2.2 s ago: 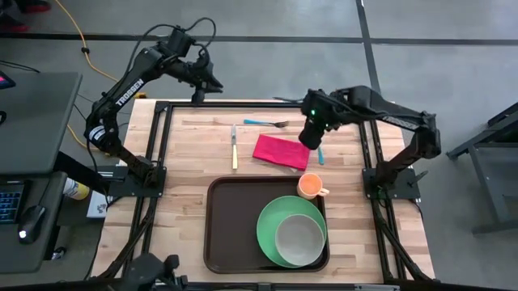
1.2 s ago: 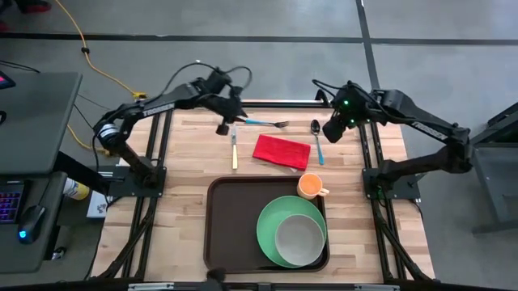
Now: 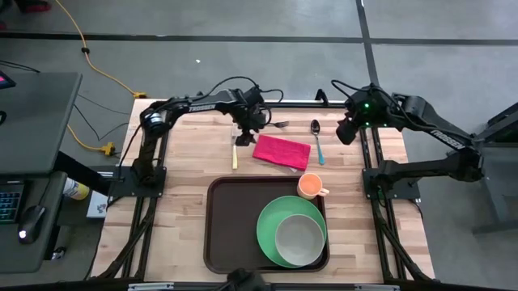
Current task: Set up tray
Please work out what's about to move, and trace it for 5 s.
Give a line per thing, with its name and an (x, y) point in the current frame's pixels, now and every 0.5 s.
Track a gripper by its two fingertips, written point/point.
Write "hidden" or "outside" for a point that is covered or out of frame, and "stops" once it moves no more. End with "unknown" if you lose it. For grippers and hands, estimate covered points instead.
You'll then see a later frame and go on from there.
robot's left gripper: (258, 132)/(255, 142) (266, 127)/(263, 137) (265, 129)/(263, 139) (266, 130)/(264, 140) (266, 131)/(264, 140) (267, 132)/(265, 140) (264, 134)/(261, 142) (258, 132)/(255, 141) (263, 132)/(266, 140) (289, 136)/(288, 147) (290, 140)/(288, 152)
robot's right gripper: (337, 122)/(343, 116) (334, 123)/(340, 116) (334, 123)/(340, 117) (334, 123)/(340, 117) (333, 122)/(338, 116) (332, 122)/(338, 116) (332, 123)/(337, 117) (331, 123)/(337, 116) (330, 124)/(335, 117) (329, 127)/(333, 120) (328, 130)/(332, 123)

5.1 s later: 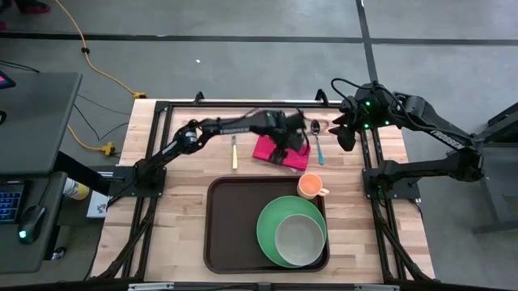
pink cloth napkin: (282, 152) (282, 152) (282, 152) (282, 152) (282, 153) (283, 154) (282, 152) (273, 142) (265, 132) (244, 126) (206, 127)
robot's left gripper: (291, 142)/(287, 154) (294, 150)/(290, 162) (287, 154)/(283, 166) (284, 155)/(281, 167) (286, 156)/(282, 168) (285, 162)/(283, 166) (285, 161)/(284, 162) (285, 133)/(285, 134) (278, 117)/(278, 117) (234, 111)/(234, 112) (193, 115)/(193, 116)
robot's right gripper: (328, 131)/(332, 123) (330, 134)/(334, 126) (329, 137)/(332, 130) (329, 136)/(333, 128) (329, 136)/(333, 129) (330, 137)/(333, 129) (337, 134)/(340, 126) (338, 131)/(342, 123) (338, 127)/(343, 119) (338, 125)/(342, 117) (334, 121)/(339, 114)

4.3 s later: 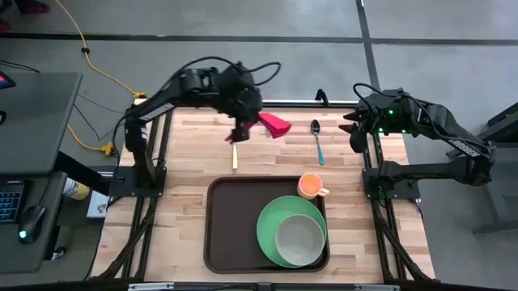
pink cloth napkin: (260, 126) (221, 127) (203, 138) (216, 165) (228, 192) (236, 207) (239, 205) (236, 209) (235, 217) (240, 225) (240, 226)
robot's left gripper: (257, 116)/(257, 116) (209, 109)/(209, 110) (198, 135)/(198, 135) (214, 160)/(214, 160) (219, 177)/(219, 177) (239, 205)/(239, 205) (236, 200)/(236, 200) (231, 205)/(231, 205) (230, 211)/(230, 211) (243, 223)/(243, 223) (238, 217)/(238, 217)
robot's right gripper: (338, 125)/(342, 118) (336, 122)/(341, 115) (333, 119)/(337, 112) (329, 123)/(333, 116) (321, 127)/(325, 119) (321, 132)/(323, 124) stops

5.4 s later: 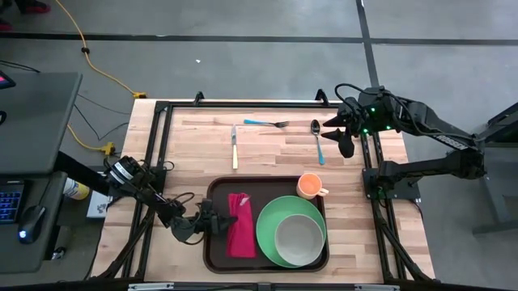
robot's left gripper: (238, 218)/(239, 219) (238, 216)/(239, 218) (238, 218)/(239, 220) (238, 222)/(239, 227) (237, 222)/(239, 227) (226, 217)/(231, 223) (217, 208)/(223, 216) (225, 199)/(231, 209) (213, 197)/(220, 208) (215, 178)/(224, 189) (211, 159)/(222, 167)

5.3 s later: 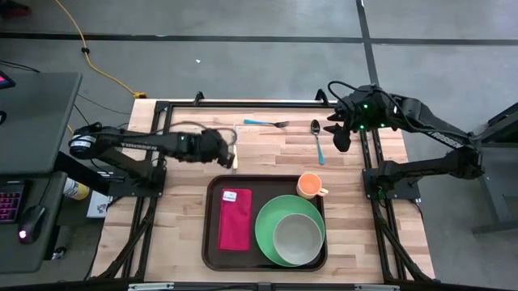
robot's left gripper: (215, 148)/(227, 153) (220, 146)/(231, 150) (231, 149)/(242, 153) (230, 147)/(241, 149) (232, 149)/(244, 153) (231, 147)/(243, 150) (228, 150)/(241, 152) (231, 152)/(243, 154) (231, 153)/(237, 154) (233, 153)/(235, 154) (233, 150)/(234, 151)
robot's right gripper: (323, 128)/(326, 120) (328, 127)/(331, 119) (329, 127)/(331, 119) (328, 129)/(331, 120) (328, 131)/(330, 122) (330, 133)/(332, 125) stops

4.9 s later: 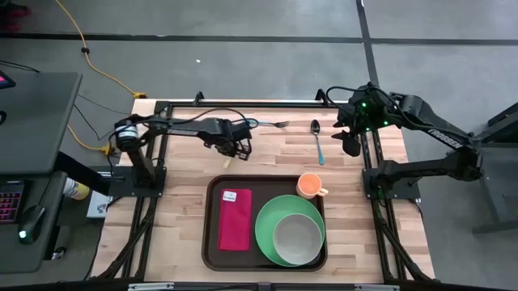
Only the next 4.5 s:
knife with cream handle: (236, 147) (237, 164) (237, 182) (237, 199) (240, 197) (244, 194) (242, 204) (243, 213) stops
robot's left gripper: (231, 151)/(233, 151) (230, 170)/(231, 171) (233, 203)/(235, 204) (233, 207)/(235, 208) (237, 207)/(238, 208) (243, 198)/(245, 199) (231, 212)/(233, 213) (241, 220)/(243, 221) (240, 220)/(247, 222) (236, 212)/(245, 215)

